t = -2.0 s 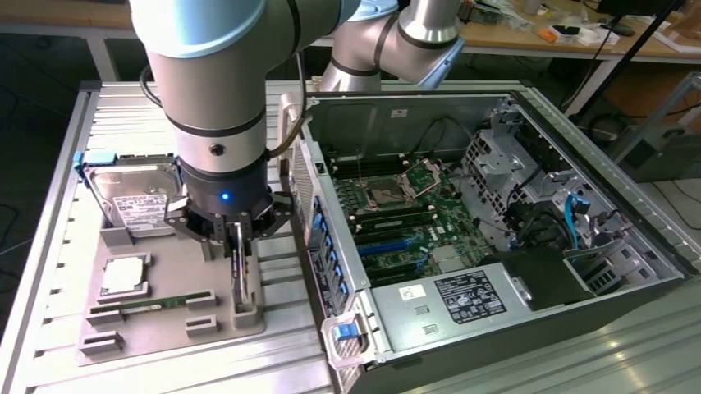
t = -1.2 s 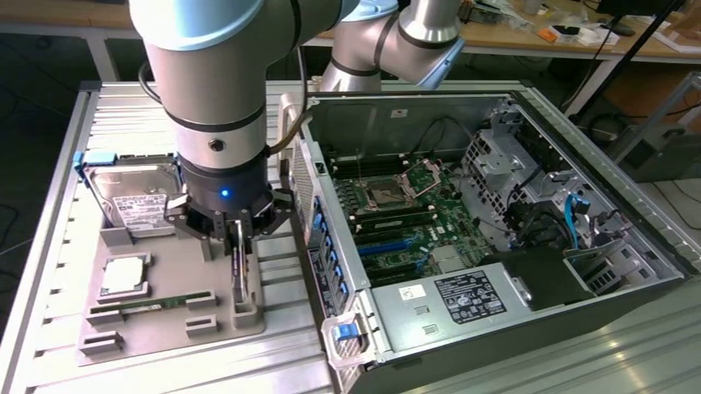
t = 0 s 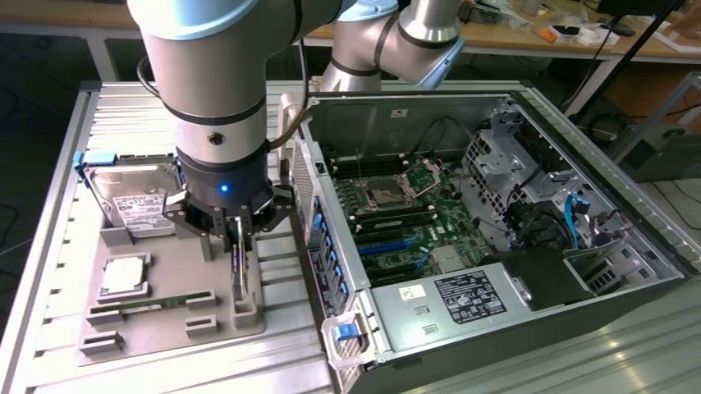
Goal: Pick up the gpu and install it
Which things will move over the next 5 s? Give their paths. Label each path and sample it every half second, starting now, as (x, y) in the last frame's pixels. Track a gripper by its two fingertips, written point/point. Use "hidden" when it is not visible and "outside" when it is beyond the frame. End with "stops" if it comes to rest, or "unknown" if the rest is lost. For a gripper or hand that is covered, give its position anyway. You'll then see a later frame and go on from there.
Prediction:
graphics card: (239, 255) (239, 254) (238, 252) (238, 251) (238, 249) (238, 248) (238, 247) (237, 245) (237, 243) stops
gripper: (246, 244)/(231, 246) (246, 243)/(231, 245) (245, 242)/(231, 243) (245, 240)/(230, 241) (245, 239)/(230, 240) (245, 237)/(230, 238) (245, 235)/(230, 237) (245, 234)/(230, 235) (245, 232)/(229, 234) stops

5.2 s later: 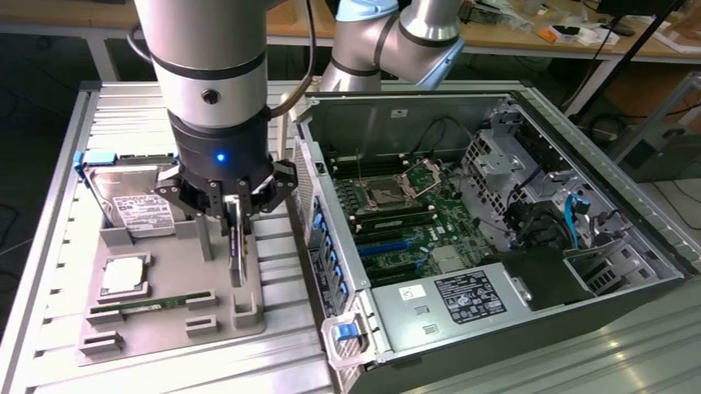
graphics card: (235, 239) (235, 237) (235, 235) (235, 233) (235, 232) (235, 230) (235, 229) (235, 227) (234, 225) stops
gripper: (244, 227)/(229, 229) (244, 226)/(229, 227) (244, 224)/(228, 225) (244, 222)/(228, 224) (244, 221)/(228, 222) (244, 219)/(228, 220) (244, 217)/(227, 219) (244, 215)/(227, 217) (243, 213)/(227, 214) stops

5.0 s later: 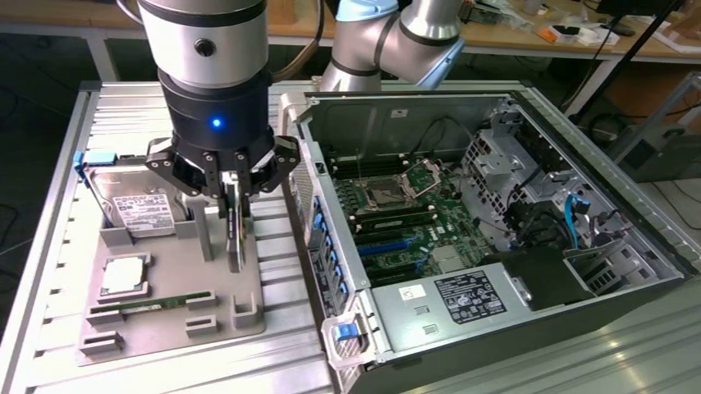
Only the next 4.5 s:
graphics card: (233, 221) (233, 218) (233, 215) (232, 212) (232, 210) stops
gripper: (243, 209)/(226, 210) (243, 207)/(226, 208) (243, 203)/(226, 204) (243, 201)/(225, 202) (242, 198)/(225, 199) stops

